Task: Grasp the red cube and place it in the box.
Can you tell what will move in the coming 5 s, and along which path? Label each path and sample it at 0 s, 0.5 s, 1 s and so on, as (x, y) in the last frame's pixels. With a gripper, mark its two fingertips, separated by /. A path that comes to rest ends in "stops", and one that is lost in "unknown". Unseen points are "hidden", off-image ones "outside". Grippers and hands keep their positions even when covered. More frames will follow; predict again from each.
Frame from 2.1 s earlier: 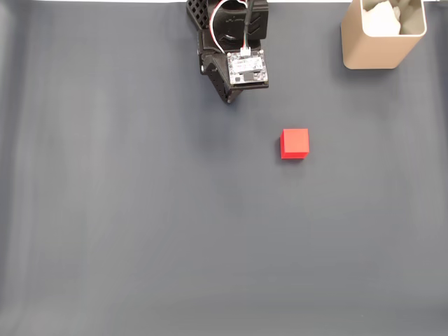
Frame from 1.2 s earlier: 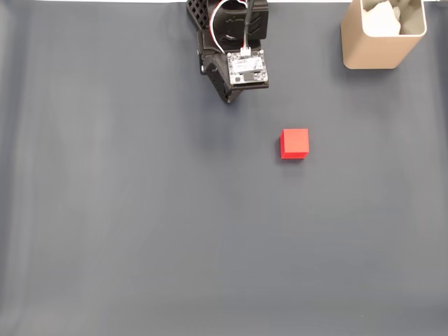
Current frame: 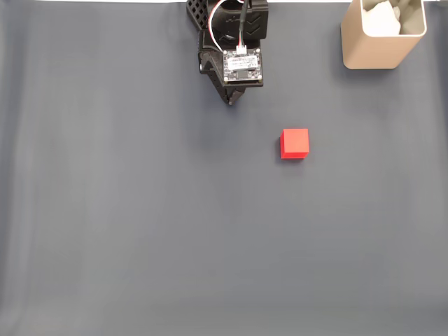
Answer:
black gripper: (229, 105)/(232, 105) (230, 102)/(234, 102) (230, 112)/(234, 113) (252, 109)/(257, 109) (281, 102)/(286, 102) (297, 90)/(313, 88) (293, 98)/(332, 90) (281, 114)/(362, 103) (274, 129)/(360, 112) (276, 153)/(351, 132) (274, 148)/(346, 126)

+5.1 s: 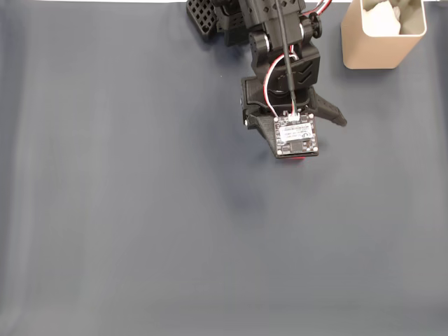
red cube: (295, 144) (295, 144) (295, 144) (296, 144) (297, 144) (298, 144) (300, 144) (302, 144) (304, 145) (305, 143) (306, 138)
black gripper: (274, 147)/(344, 125) (274, 143)/(348, 124) (277, 140)/(352, 120) (281, 141)/(357, 119) (284, 143)/(351, 123) (286, 144)/(336, 130) (288, 146)/(322, 136) (290, 146)/(317, 138) (292, 145)/(319, 137) (293, 143)/(320, 134) (294, 139)/(321, 129)

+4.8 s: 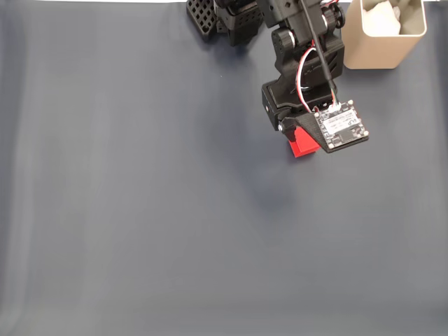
red cube: (305, 141) (309, 135) (341, 102) (360, 56) (379, 11) (388, 2) (394, 3) (400, 3) (399, 16) (383, 28) (379, 30)
black gripper: (293, 141)/(319, 132) (297, 136)/(324, 124) (328, 106)/(357, 88) (351, 58)/(369, 48) (374, 11)/(381, 8) (384, 3)/(389, 0) (391, 5)/(395, 0) (398, 6)/(402, 0) (410, 6)/(411, 0) (414, 9)/(413, 0) (414, 10)/(413, 0)

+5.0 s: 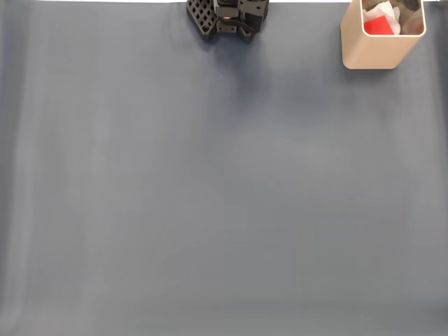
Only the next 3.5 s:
black gripper: (414, 10)/(413, 0) (410, 13)/(413, 0) (365, 73)/(374, 66) (287, 110)/(295, 107) (238, 133)/(244, 133) (232, 135)/(238, 134) (232, 126)/(237, 126) (228, 109)/(232, 109)

